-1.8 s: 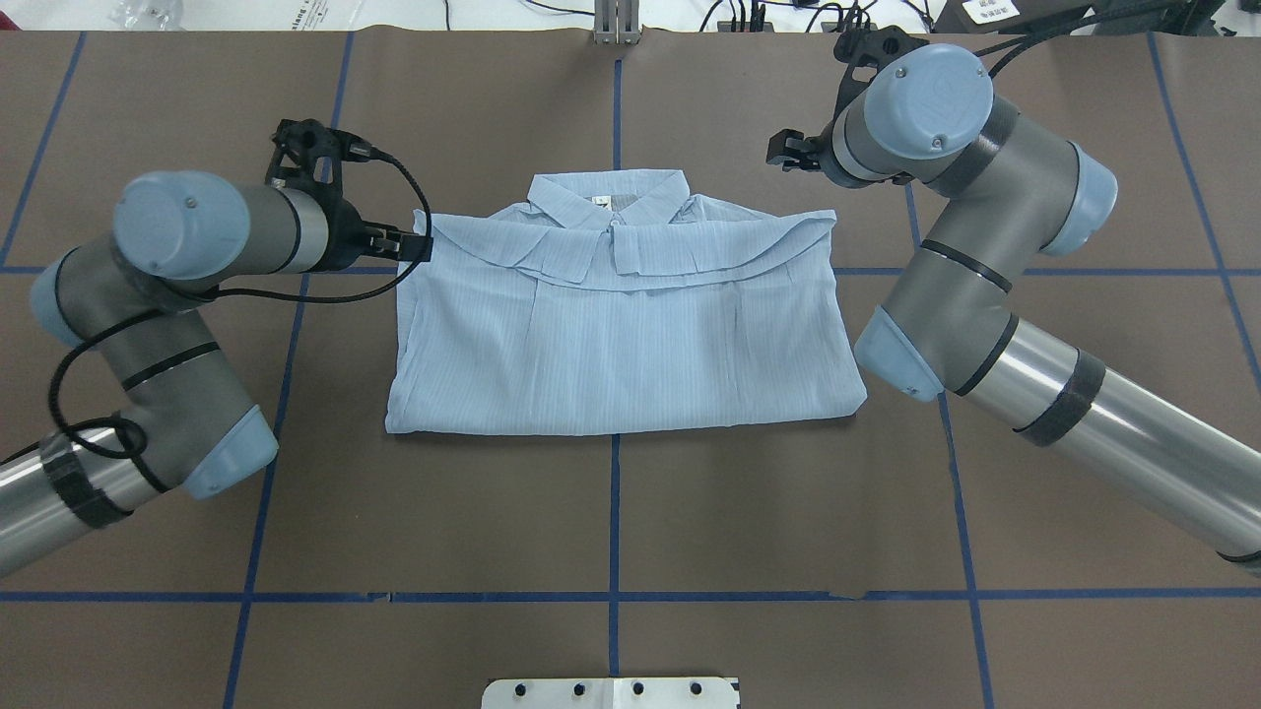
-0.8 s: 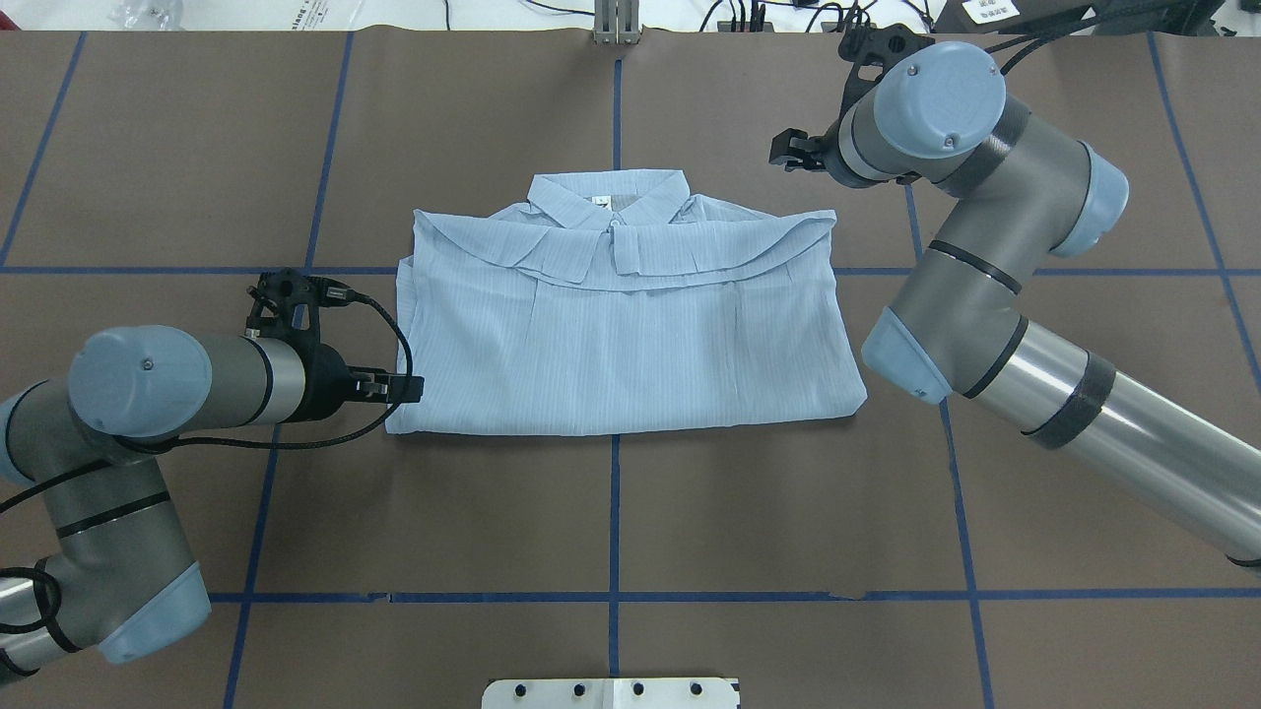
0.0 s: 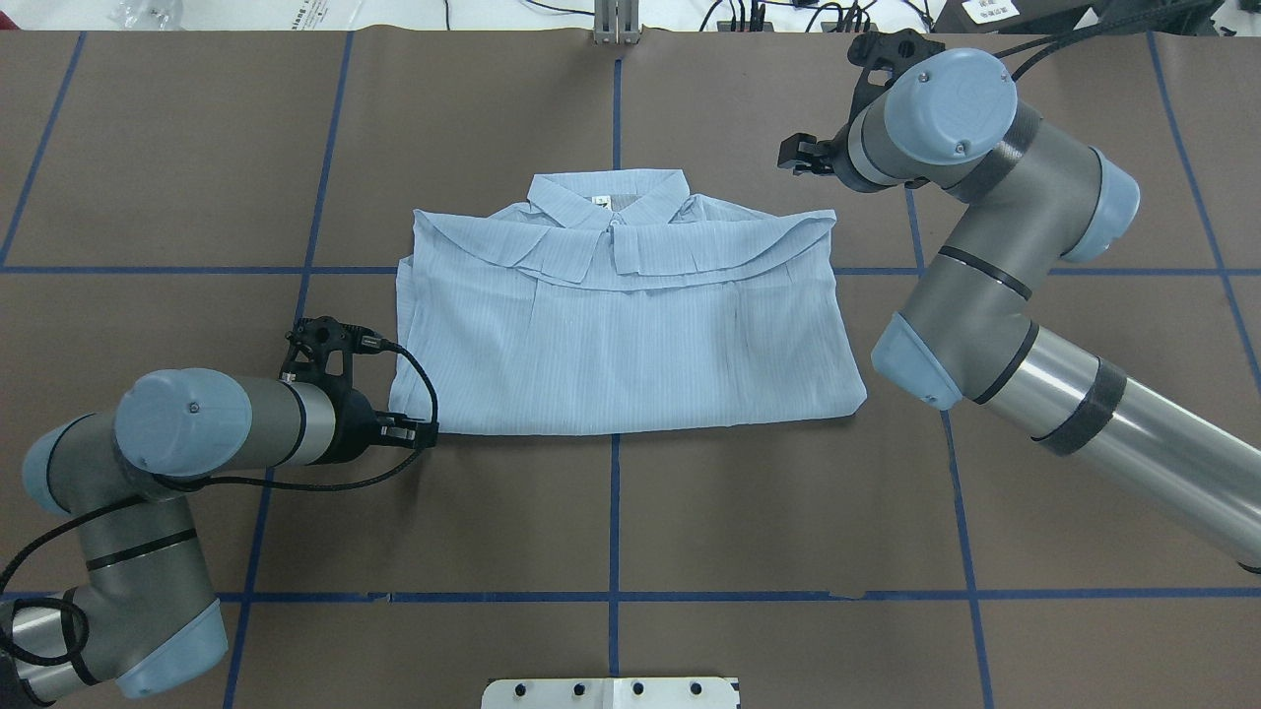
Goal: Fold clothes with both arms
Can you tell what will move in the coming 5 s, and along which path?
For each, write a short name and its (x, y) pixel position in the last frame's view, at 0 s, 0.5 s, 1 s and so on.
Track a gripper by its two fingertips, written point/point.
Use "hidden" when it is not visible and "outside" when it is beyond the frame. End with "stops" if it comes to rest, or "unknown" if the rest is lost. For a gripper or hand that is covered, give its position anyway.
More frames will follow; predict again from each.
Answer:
light blue collared shirt: (623, 315) (623, 315) (611, 310) (550, 315) (494, 280) (458, 253) stops
robot's left gripper: (387, 420)/(437, 430) (422, 424)/(430, 426) (397, 399)/(397, 399) (299, 312)/(299, 312) (288, 170)/(289, 170) (311, 74)/(313, 75) (260, 71)/(309, 87) (236, 79)/(303, 102) (236, 90)/(302, 112) (228, 103)/(292, 125) (211, 101)/(276, 122)
robot's right gripper: (799, 168)/(872, 179) (800, 168)/(873, 180) (798, 167)/(871, 179) (777, 179)/(850, 191) (737, 197)/(811, 212) (676, 222)/(750, 240) (607, 258)/(681, 284) (532, 284)/(601, 312) (490, 297)/(561, 304) (479, 301)/(541, 287) (492, 303)/(545, 280)

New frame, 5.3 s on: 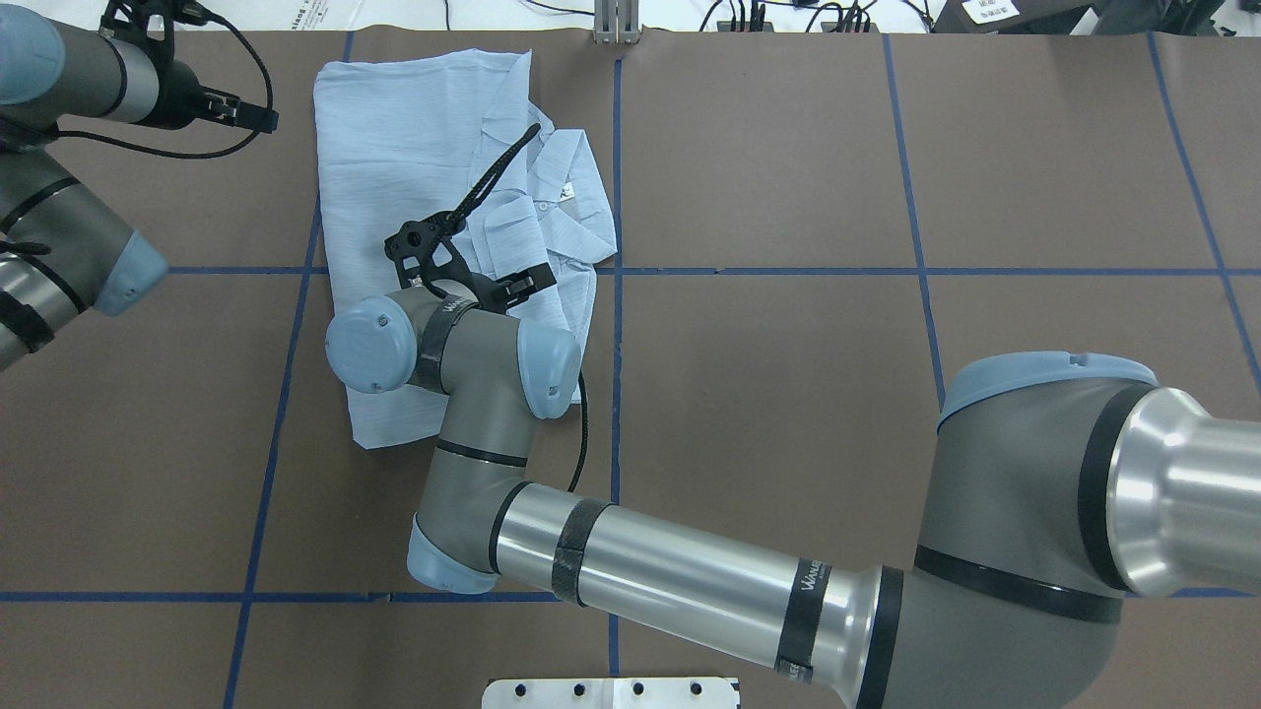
robot's right gripper: (488, 301)/(537, 275) (485, 310)/(531, 283) (487, 312)/(531, 287) (494, 310)/(536, 285) (509, 295)/(528, 284) (513, 289)/(518, 286) (513, 272)/(514, 271) (578, 267)/(579, 266) (610, 263)/(627, 254) (616, 241)/(664, 224) (607, 231)/(667, 223)

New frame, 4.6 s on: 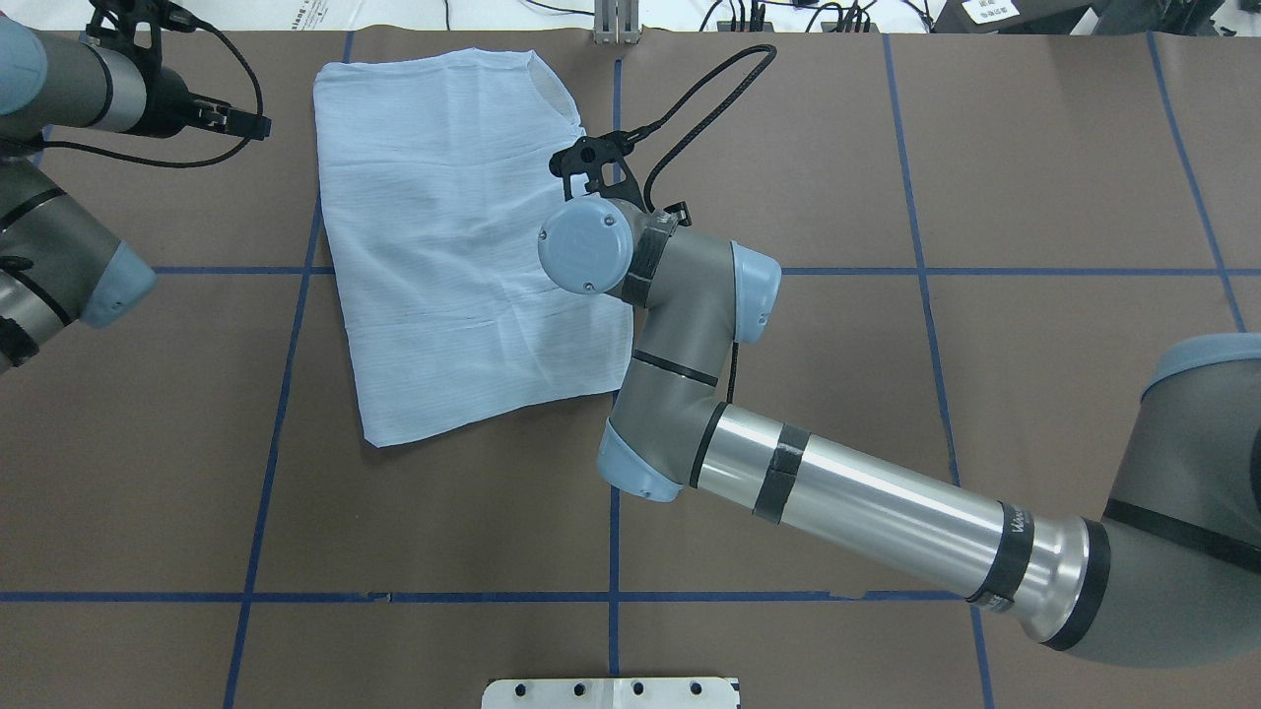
light blue collared shirt: (467, 246) (467, 246) (467, 246) (467, 246) (467, 246) (467, 246) (467, 246) (486, 249) (511, 263) (536, 300) (546, 319)
robot's left gripper: (202, 106)/(268, 127) (214, 116)/(277, 134) (203, 144)/(266, 155) (200, 148)/(264, 159) (199, 149)/(262, 160) (195, 151)/(259, 162) (191, 154)/(255, 165) (191, 154)/(255, 165) (194, 156)/(258, 167) (232, 188)/(294, 193) (306, 333)/(366, 325)
robot's right gripper: (615, 237)/(664, 221) (607, 236)/(677, 234) (590, 278)/(652, 311) (546, 349)/(599, 392) (530, 368)/(571, 406) (532, 370)/(566, 402) (543, 372)/(544, 373) (569, 360)/(570, 361) (654, 380)/(655, 380) (664, 433)/(665, 433) (657, 452)/(658, 453)

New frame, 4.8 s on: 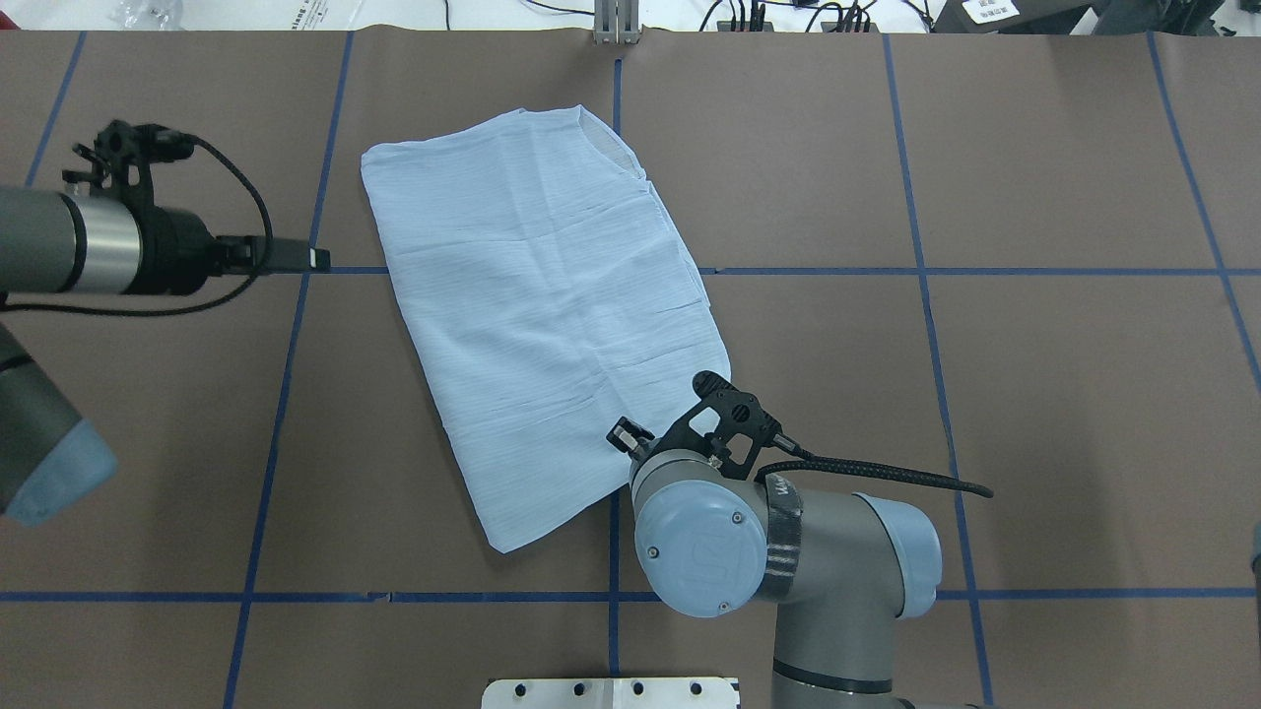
light blue collared shirt: (546, 319) (546, 319) (546, 319) (546, 319) (546, 319) (546, 319) (546, 319) (546, 319) (546, 320) (561, 341) (593, 397)
robot's left gripper: (268, 260)/(328, 259) (355, 408)/(415, 389) (432, 498)/(489, 463) (468, 554)/(508, 524) (474, 574)/(514, 544) (484, 567)/(521, 539) (490, 550)/(525, 524) (494, 541)/(522, 520) (510, 529)/(515, 525) (535, 523)/(535, 523) (547, 541)/(547, 540)
robot's right gripper: (658, 448)/(659, 449) (657, 453)/(658, 454) (657, 453)/(658, 454) (656, 453)/(657, 454) (655, 453)/(656, 453) (656, 453)/(657, 454) (656, 454)/(657, 455) (655, 455)/(656, 456) (657, 456)/(658, 457) (666, 469)/(667, 470) (701, 568)/(702, 569)

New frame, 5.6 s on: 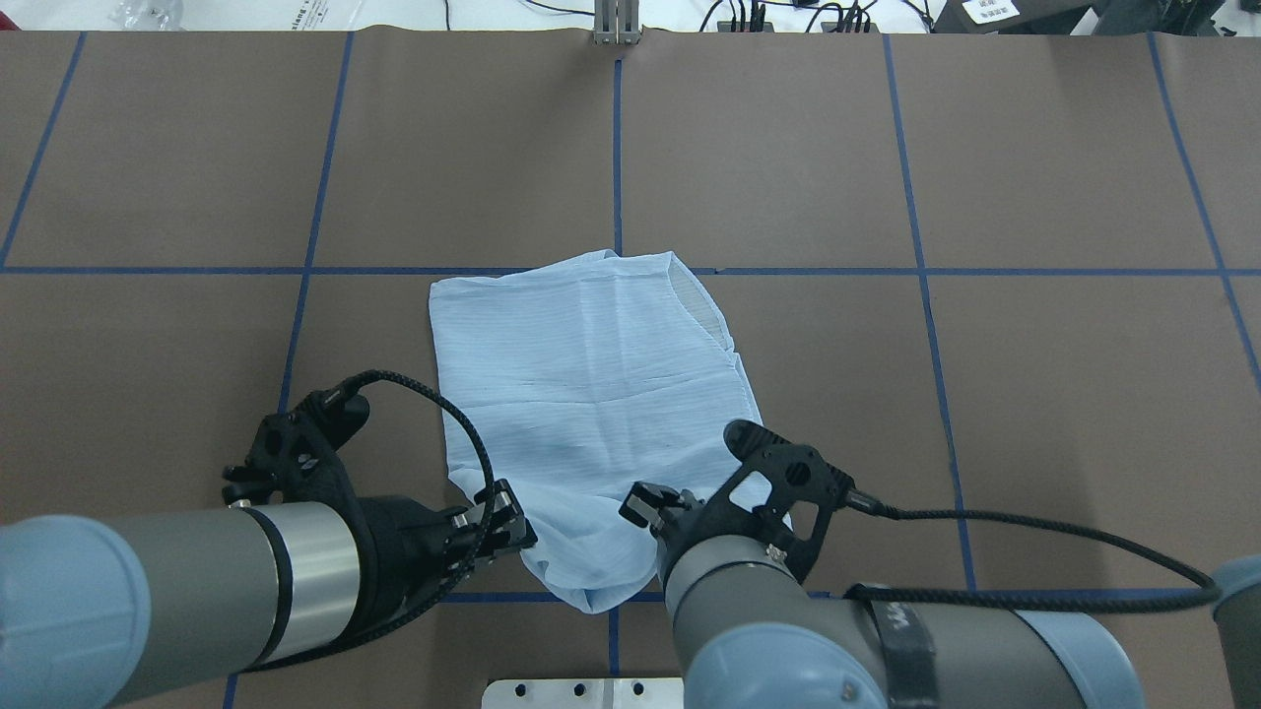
light blue collared shirt: (595, 414) (595, 390) (594, 379) (593, 368) (591, 364) stops
robot's left gripper: (529, 532)/(530, 531) (495, 398)/(496, 398) (455, 289)/(456, 289) (451, 266)/(452, 266) (429, 256)/(449, 251) (369, 244)/(440, 235) (350, 244)/(423, 242) (369, 286)/(440, 282) (427, 364)/(488, 357) (461, 397)/(493, 393) (475, 400)/(475, 400)
robot's right gripper: (685, 505)/(687, 506) (652, 382)/(653, 383) (630, 287)/(631, 287) (609, 264)/(610, 265) (595, 242)/(616, 247) (565, 229)/(636, 244) (585, 246)/(657, 255) (635, 215)/(711, 219) (666, 199)/(743, 202) stops

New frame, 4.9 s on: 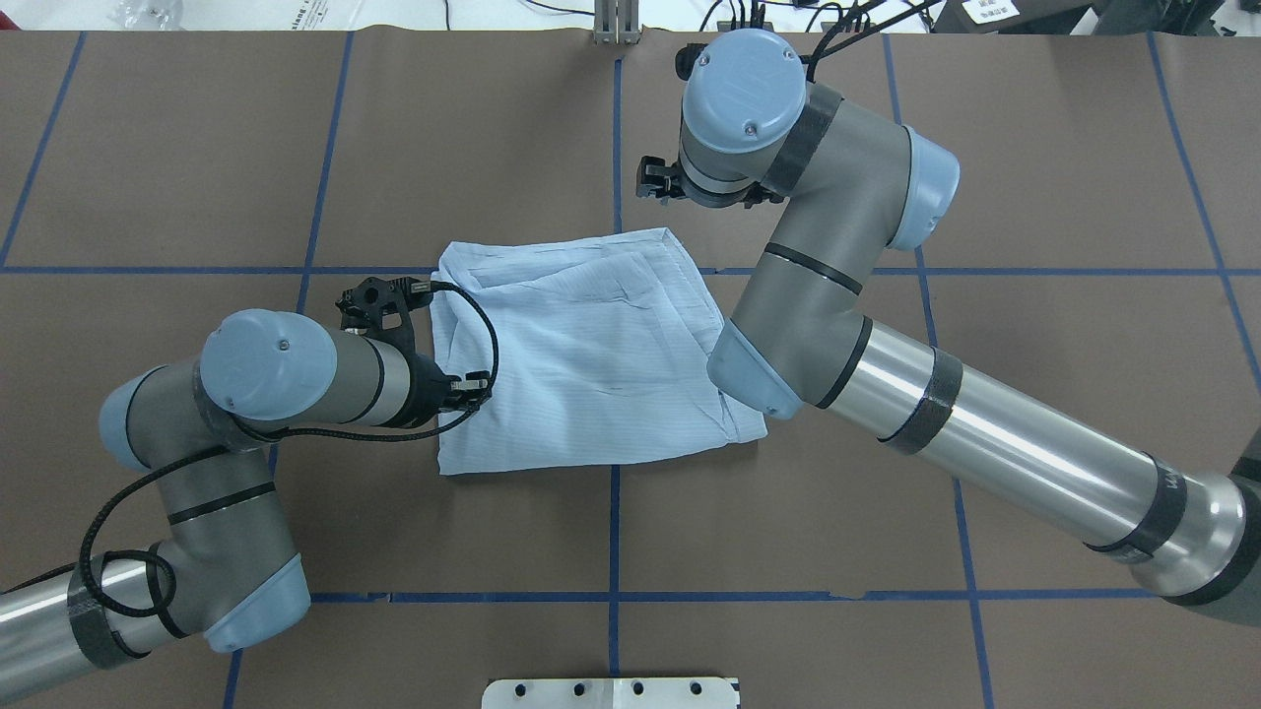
robot's left gripper: (469, 402)/(480, 400) (454, 408)/(454, 408) (435, 417)/(453, 414) (441, 418)/(454, 416) (448, 417)/(448, 417) (430, 423)/(431, 423) (432, 424)/(458, 421) (430, 416)/(469, 413) (443, 417)/(469, 415) (458, 415)/(463, 415) (436, 419)/(436, 419)

